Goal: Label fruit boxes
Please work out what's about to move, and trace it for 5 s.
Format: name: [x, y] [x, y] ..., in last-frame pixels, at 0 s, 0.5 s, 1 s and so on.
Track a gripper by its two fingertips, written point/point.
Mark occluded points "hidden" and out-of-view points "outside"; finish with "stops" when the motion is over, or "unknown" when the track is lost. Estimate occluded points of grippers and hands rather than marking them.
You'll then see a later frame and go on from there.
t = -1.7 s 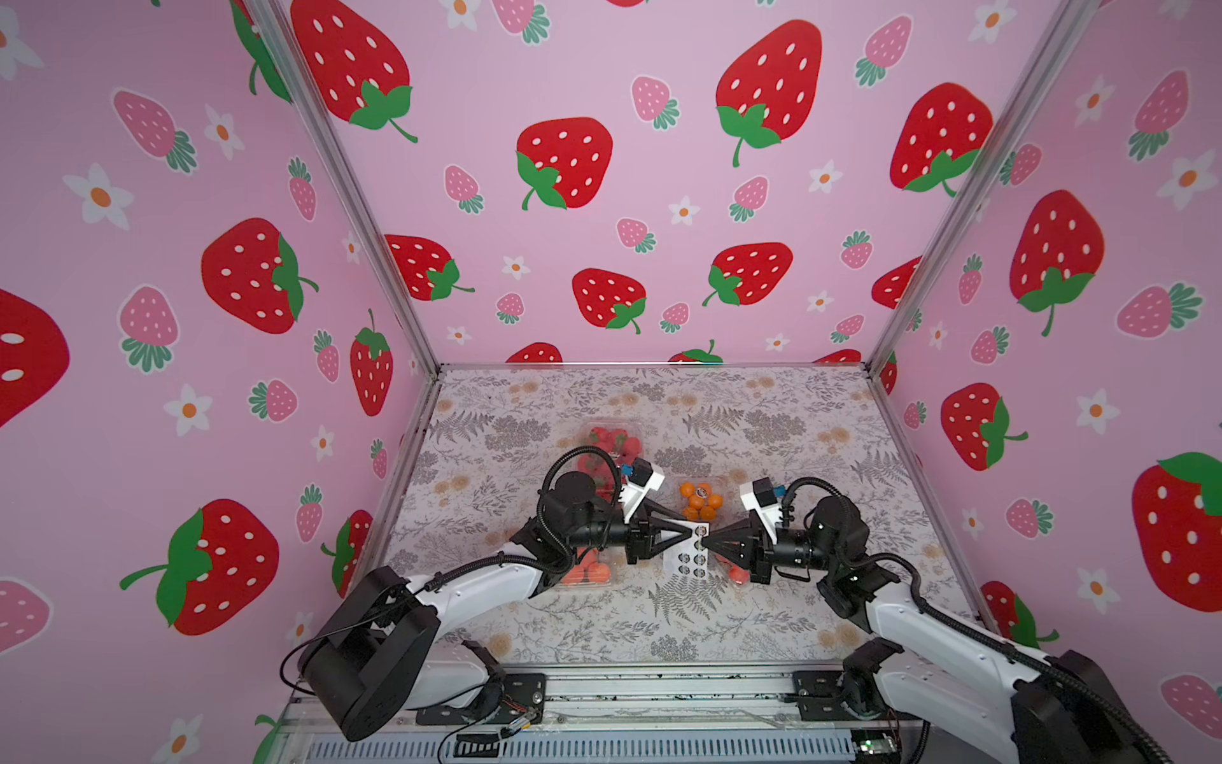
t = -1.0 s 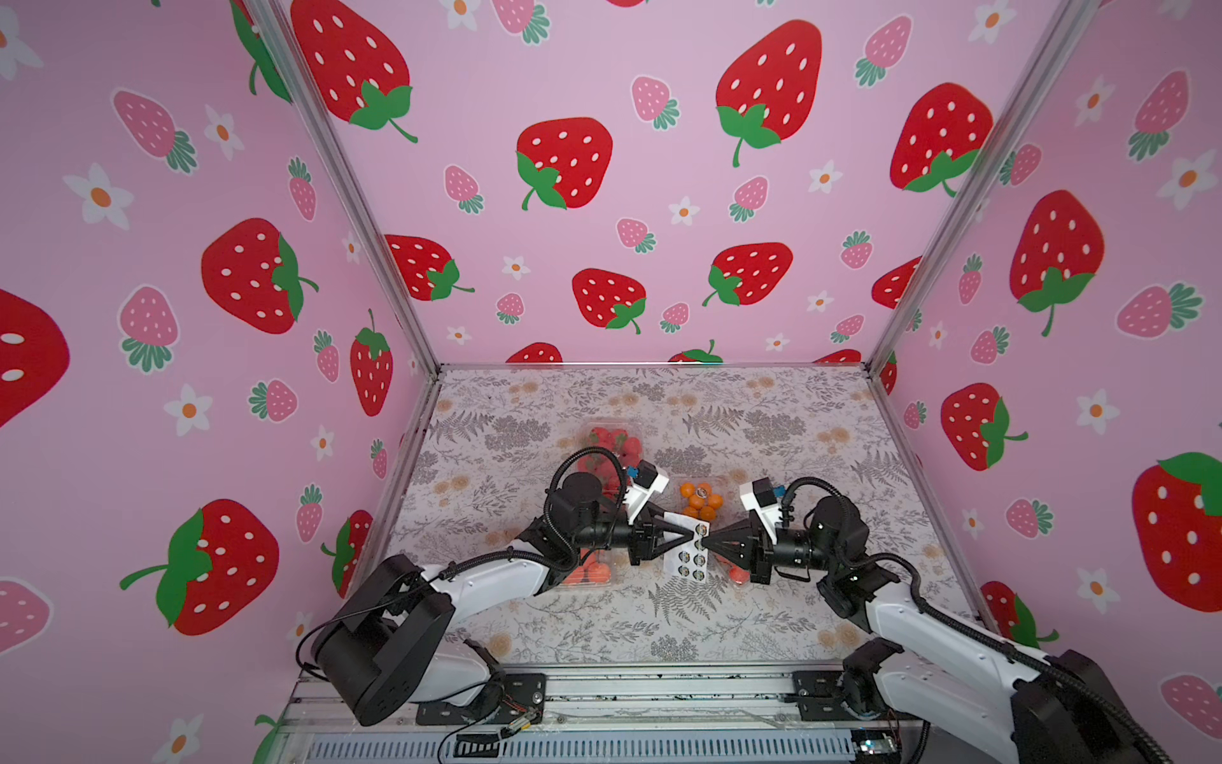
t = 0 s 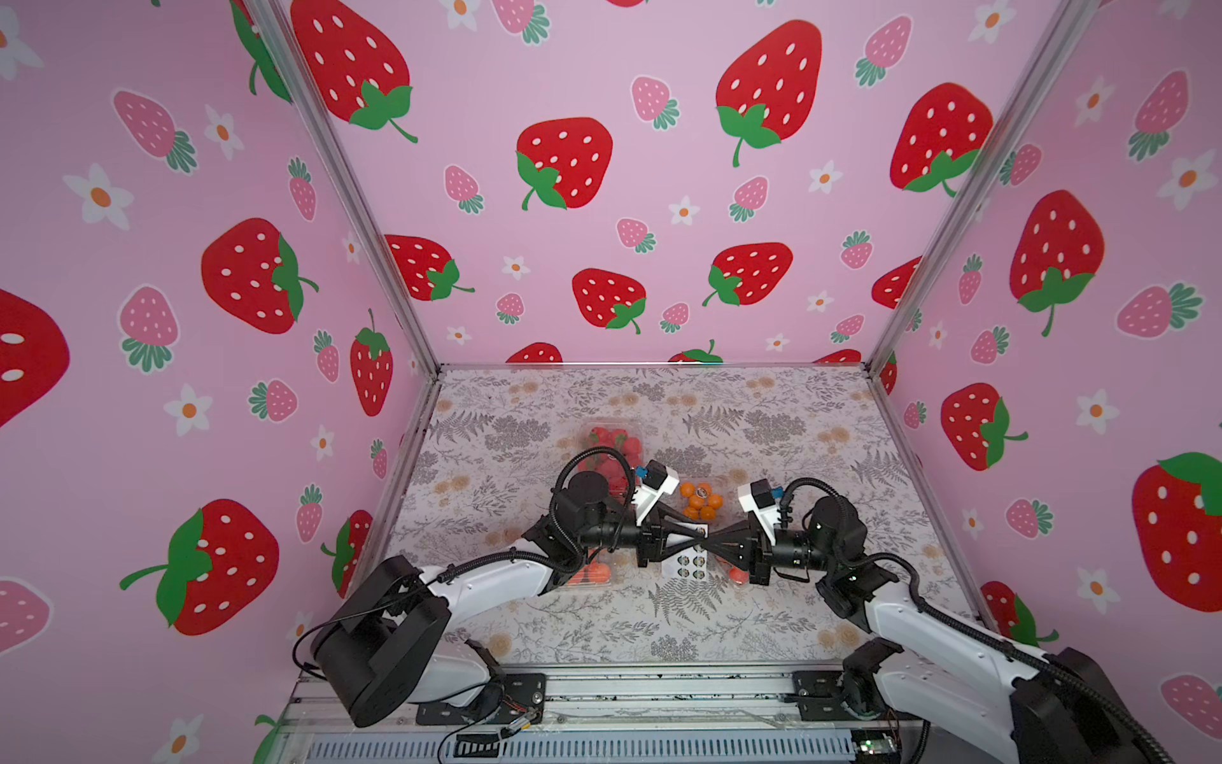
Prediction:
white sticker sheet with round labels: [685, 550] [685, 550] [680, 540] [674, 531] stops
robot's left gripper: [700, 528]/[703, 539] [693, 535]/[695, 543] [691, 543]/[691, 545] [679, 521]/[680, 522] stops
robot's right gripper: [700, 544]/[700, 543] [703, 542]/[703, 541] [702, 542]/[702, 541] [703, 521]/[723, 506] [681, 516]/[702, 503] [690, 507]/[693, 505] [684, 517]/[693, 510] [688, 513]/[689, 512] [705, 517]/[706, 516] [680, 517]/[695, 506] [688, 507]/[689, 506]

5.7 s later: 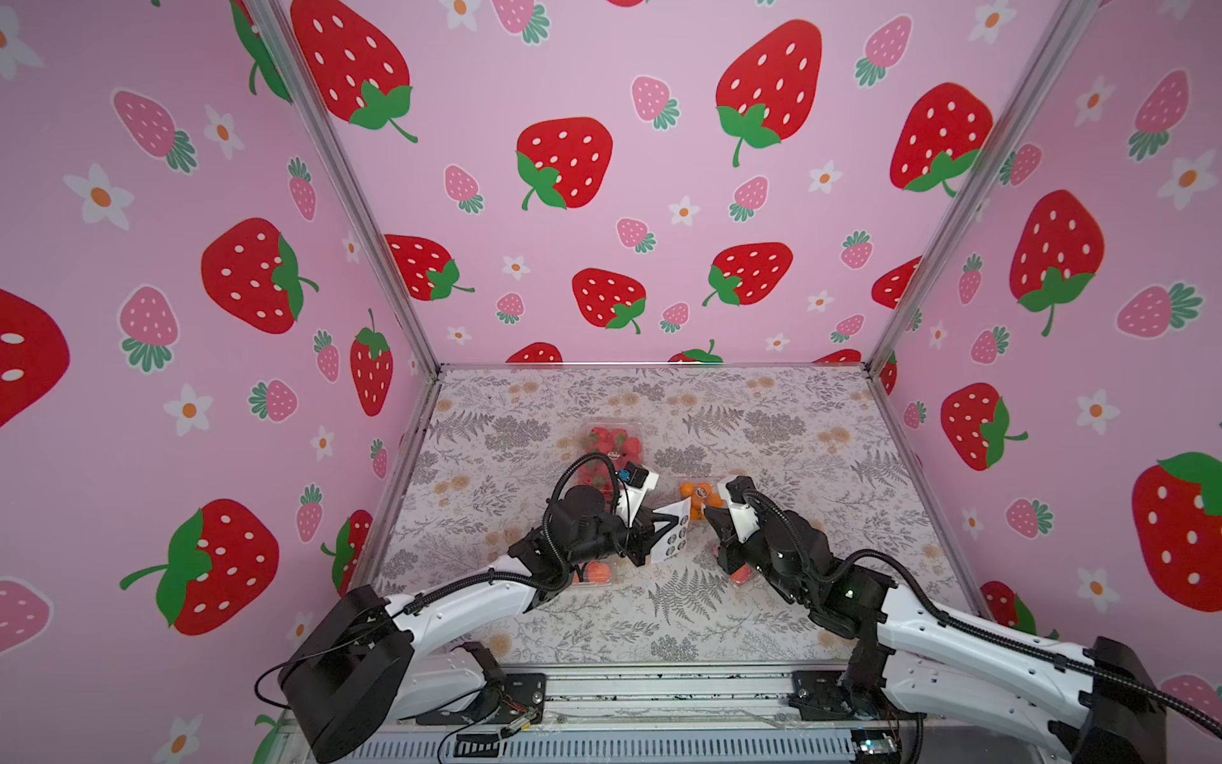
white sticker sheet with round labels: [670, 529] [676, 556] [683, 581] stops
robot's left gripper: [677, 520]/[678, 521] [684, 544]/[685, 544] [674, 553]/[682, 556] [650, 523]/[694, 541] [583, 529]/[613, 535] [547, 544]/[562, 541] [551, 547]/[565, 544] [573, 541]/[577, 541] [598, 546]/[599, 546] stops
robot's right gripper: [706, 510]/[707, 510] [718, 508]/[720, 507] [721, 512]/[722, 512] [721, 514]/[722, 513] [665, 536]/[666, 535] [602, 535]/[603, 534] [586, 544]/[587, 543] [595, 538]/[598, 535] [620, 536]/[621, 535] [627, 533]/[628, 532] [628, 549]/[649, 530]

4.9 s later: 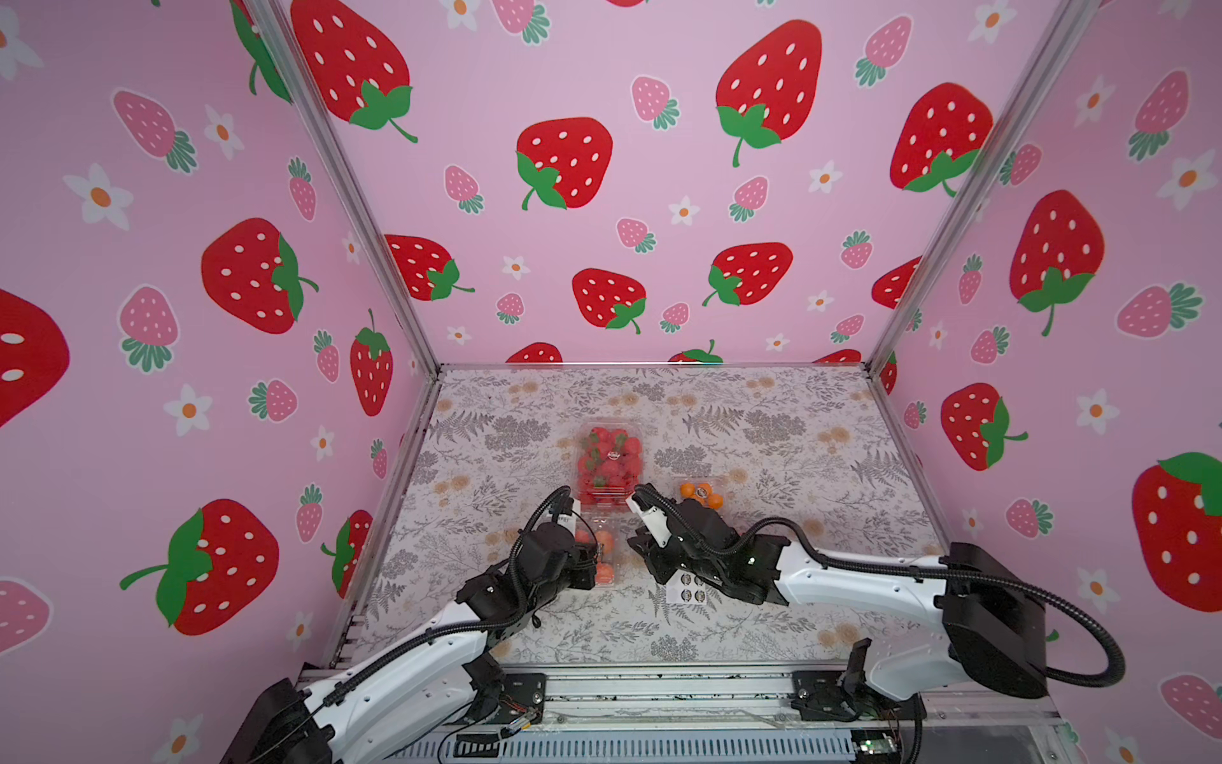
white sticker sheet with round labels: [685, 581] hidden hidden hidden [666, 590] [669, 587] [673, 583] [675, 580] [677, 568] [672, 537] [674, 550]
robot's left gripper: [594, 548]/[595, 548] [613, 546]/[652, 561] [635, 558]/[672, 580] [631, 551]/[669, 571] [626, 547]/[665, 566] [634, 551]/[663, 561] [652, 543]/[682, 552] [668, 546]/[682, 549] [682, 539]/[683, 539] [679, 514]/[680, 514] [678, 533]/[678, 533]
robot's right gripper: [628, 542]/[636, 534] [656, 568]/[696, 541] [669, 597]/[710, 573] [652, 588]/[694, 565] [659, 576]/[686, 564] [676, 578]/[695, 567] [672, 577]/[688, 565] [671, 578]/[687, 566] [669, 577]/[705, 551] [714, 527]/[750, 506] [700, 547]/[710, 526]

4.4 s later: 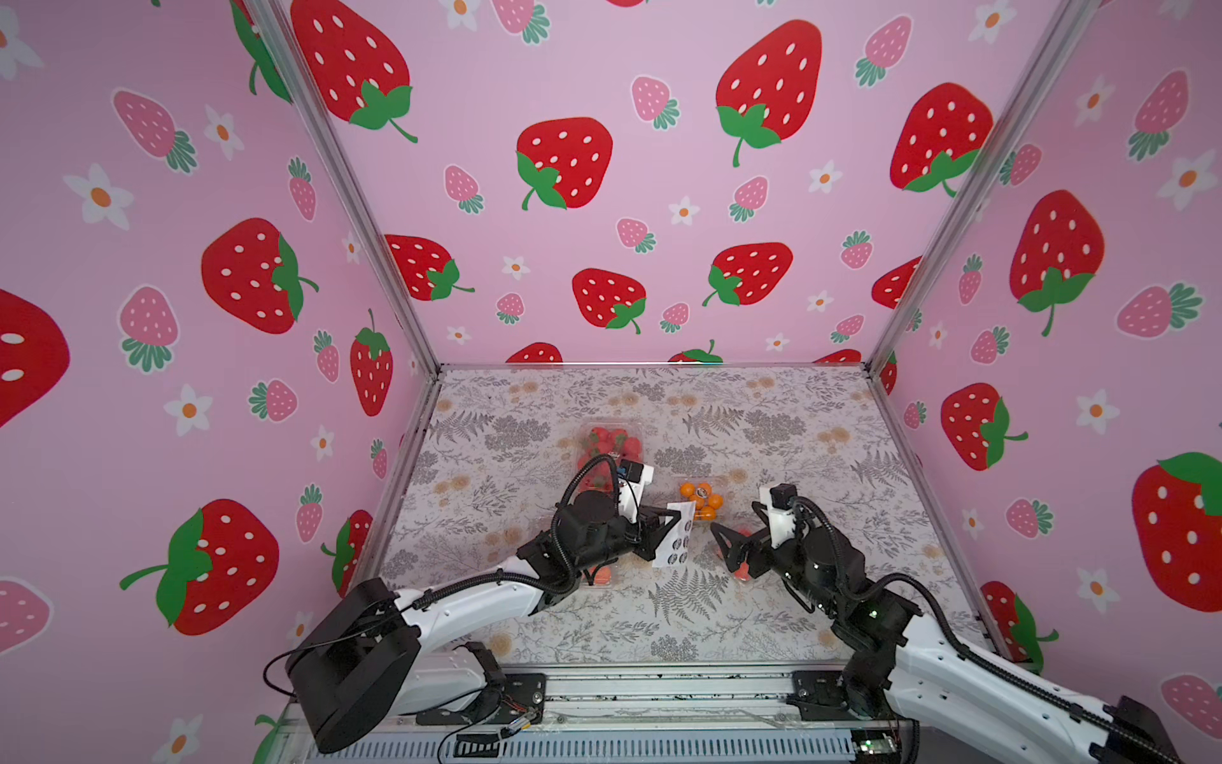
white sticker sheet with round labels: [672, 535] [673, 547] stops
robot's left gripper: [679, 515]/[679, 515] [676, 530]/[677, 531] [676, 535]/[676, 536] [675, 536]/[683, 555] [687, 548]/[689, 554] [689, 551]/[690, 552] [691, 551]/[692, 552] [692, 551]/[693, 552] [698, 556]/[698, 556] [689, 547]/[689, 548] [686, 548]/[686, 549]
robot's right gripper: [710, 527]/[749, 507] [703, 546]/[719, 521] [695, 543]/[695, 539] [697, 545]/[697, 544] [698, 547]/[698, 546] [698, 547]/[699, 542] [699, 550]/[700, 544] [700, 553]/[701, 552] stops

